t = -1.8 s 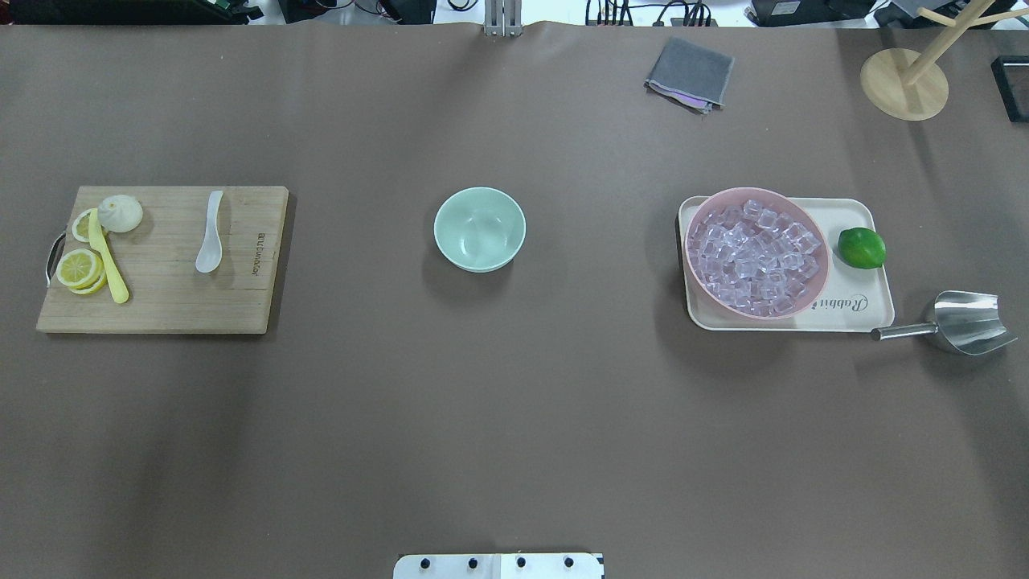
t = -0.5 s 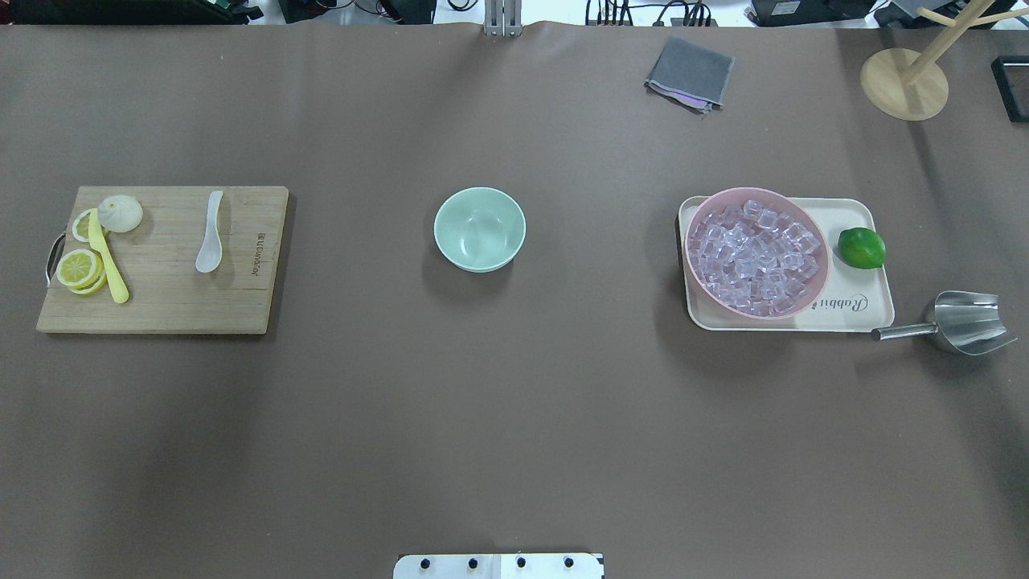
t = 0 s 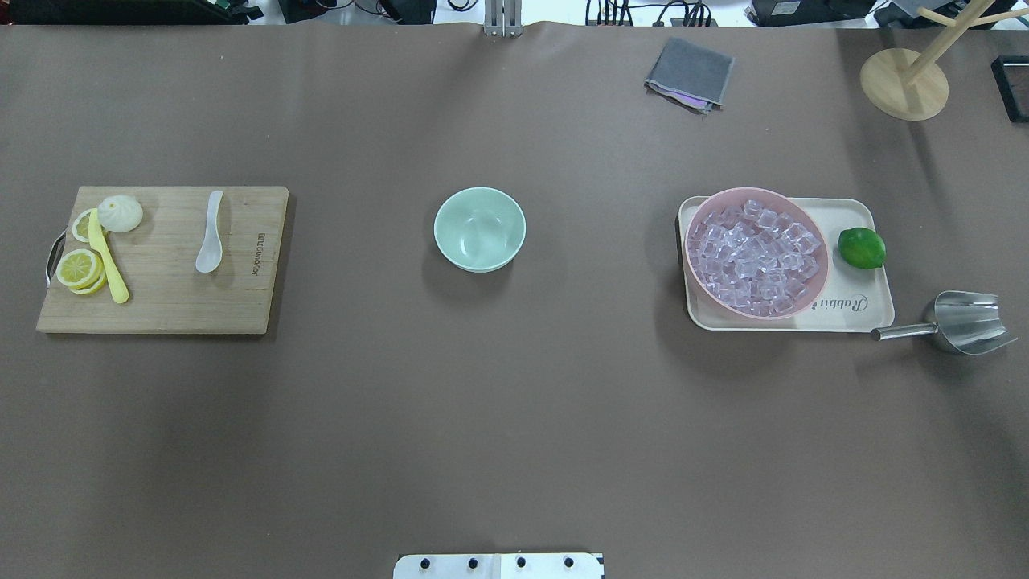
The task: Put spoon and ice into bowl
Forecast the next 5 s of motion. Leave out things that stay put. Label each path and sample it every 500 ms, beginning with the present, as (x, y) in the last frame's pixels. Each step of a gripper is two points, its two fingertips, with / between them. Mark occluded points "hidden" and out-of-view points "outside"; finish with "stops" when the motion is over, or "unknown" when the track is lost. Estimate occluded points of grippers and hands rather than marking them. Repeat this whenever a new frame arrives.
white ceramic spoon: (211, 235) (211, 235) (211, 235) (211, 235) (211, 235) (211, 235) (210, 235) (222, 235) (291, 229) (360, 224) (423, 218)
robot's left gripper: outside outside outside/(3, 175) (67, 168)/(123, 174) (155, 188)/(213, 190) (175, 198)/(230, 196) (196, 205)/(236, 202) (216, 204)/(227, 204) (240, 189)/(250, 187) (328, 181)/(337, 175) (401, 187)/(409, 179)
robot's right gripper: outside outside (926, 152)/(994, 136) (785, 181)/(858, 177) (767, 192)/(839, 193) (765, 193)/(836, 195) (763, 194)/(835, 196) (763, 195)/(834, 197) (763, 196)/(835, 198) (767, 194)/(838, 196) (750, 200)/(818, 202)

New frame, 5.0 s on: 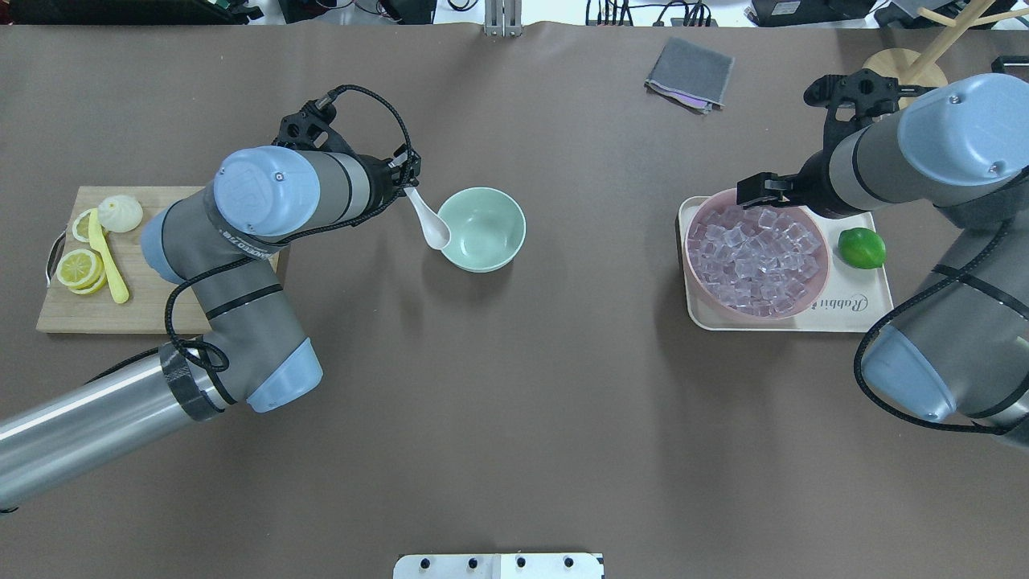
white ceramic spoon: (428, 217) (456, 218) (461, 220) stops
robot's left gripper: (404, 186)/(412, 178) (430, 189)/(437, 181) (417, 206)/(448, 187) (300, 196)/(357, 185) (191, 179)/(248, 180) (181, 179)/(238, 181) (180, 179)/(237, 180) (179, 179)/(236, 181) (148, 166)/(205, 168) outside/(52, 129) outside
robot's right gripper: (750, 201)/(818, 203) (737, 214)/(804, 217) (728, 223)/(794, 227) (730, 227)/(791, 229) (731, 227)/(780, 227) (724, 233)/(768, 233) (718, 233)/(755, 233) (723, 234)/(742, 233) (698, 216)/(717, 217) (641, 204)/(659, 209) (564, 202)/(581, 209)

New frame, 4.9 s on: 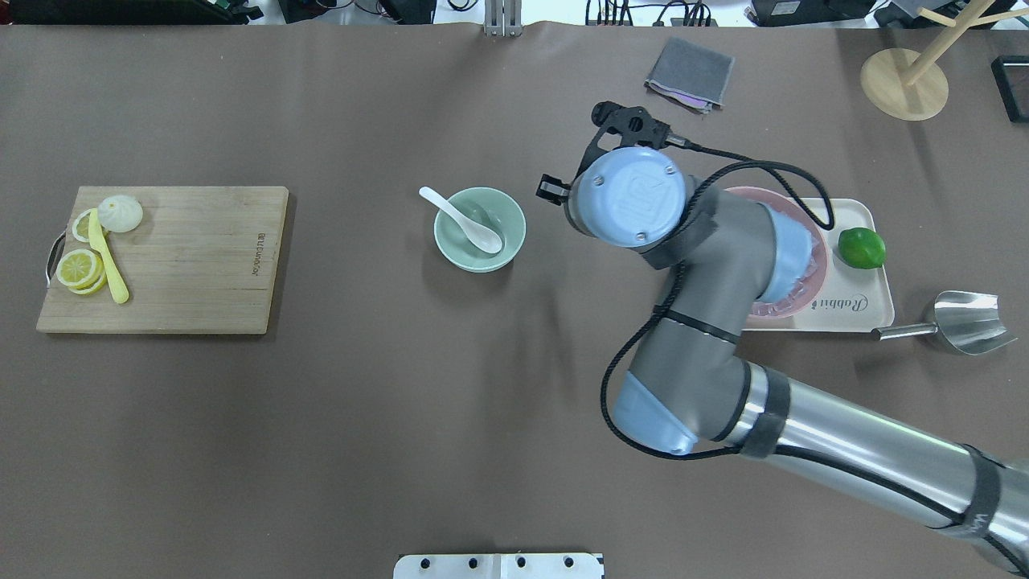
robot's right gripper: (578, 202)/(595, 208) (507, 211)/(523, 219) (476, 222)/(501, 235) (468, 200)/(523, 224) (552, 154)/(612, 169) (705, 125)/(774, 127) (917, 159)/(995, 147) outside outside outside outside

